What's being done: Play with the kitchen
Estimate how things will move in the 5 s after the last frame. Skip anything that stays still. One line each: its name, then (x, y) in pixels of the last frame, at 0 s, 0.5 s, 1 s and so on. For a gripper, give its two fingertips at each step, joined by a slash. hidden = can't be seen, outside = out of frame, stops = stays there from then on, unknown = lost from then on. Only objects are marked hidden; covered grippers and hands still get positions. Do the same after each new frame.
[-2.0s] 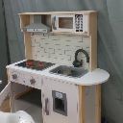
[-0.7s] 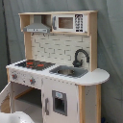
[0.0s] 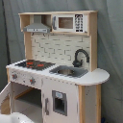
white robot gripper: outside outside (0, 61)/(3, 63) (2, 57)/(8, 59) (5, 52)/(12, 55) (7, 48)/(16, 50) (9, 44)/(19, 46) (14, 40)/(25, 41) (19, 38)/(29, 39) (25, 34)/(36, 36) (34, 31)/(45, 35)

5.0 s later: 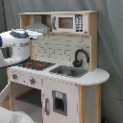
white robot gripper: (34, 31)/(45, 35) (40, 29)/(51, 31) (47, 27)/(59, 29) (48, 26)/(59, 27) (50, 26)/(61, 27) (52, 26)/(62, 27) (52, 26)/(61, 27) (53, 26)/(56, 27) (53, 26)/(56, 27) (53, 26)/(55, 27) (52, 26)/(54, 27)

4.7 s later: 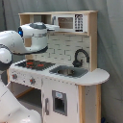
white toy microwave door: (69, 23) (68, 23) (68, 24) (67, 24) stops
white robot gripper: (53, 26)/(55, 27) (51, 26)/(54, 27) (50, 27)/(52, 27) (49, 27)/(51, 27) (48, 27)/(51, 27) (48, 26)/(51, 27) (47, 26)/(50, 27) (41, 24)/(50, 25) (35, 21)/(47, 23) (24, 17)/(37, 19) (19, 16)/(32, 19)

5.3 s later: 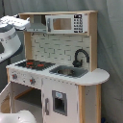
white robot gripper: (17, 16)/(29, 19) (16, 13)/(27, 17) (16, 12)/(28, 17) (18, 12)/(29, 18) (21, 13)/(32, 21) (24, 15)/(34, 24) (26, 18)/(37, 28) (28, 20)/(38, 30) (28, 20)/(37, 31) (28, 21)/(36, 32) (30, 21)/(37, 33)

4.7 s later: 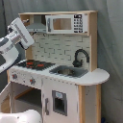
white robot gripper: (28, 21)/(36, 33) (31, 21)/(38, 33) (35, 21)/(41, 33) (37, 19)/(42, 31) (39, 18)/(43, 30) (41, 18)/(44, 29) (44, 20)/(45, 27) (46, 23)/(47, 25) (46, 24)/(46, 25) (46, 25)/(46, 27) (47, 27)/(47, 28)

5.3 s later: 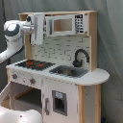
white toy microwave door: (67, 25) (68, 25) (69, 26) (70, 26) stops
white robot gripper: (48, 28)/(47, 29) (50, 29)/(50, 30) (52, 29)/(52, 30) (53, 29)/(53, 31) (55, 29)/(55, 32) (52, 26)/(52, 33) (51, 21)/(51, 37) (42, 27)/(44, 42) (32, 32)/(36, 47) (25, 34)/(30, 47) (17, 35)/(24, 48)

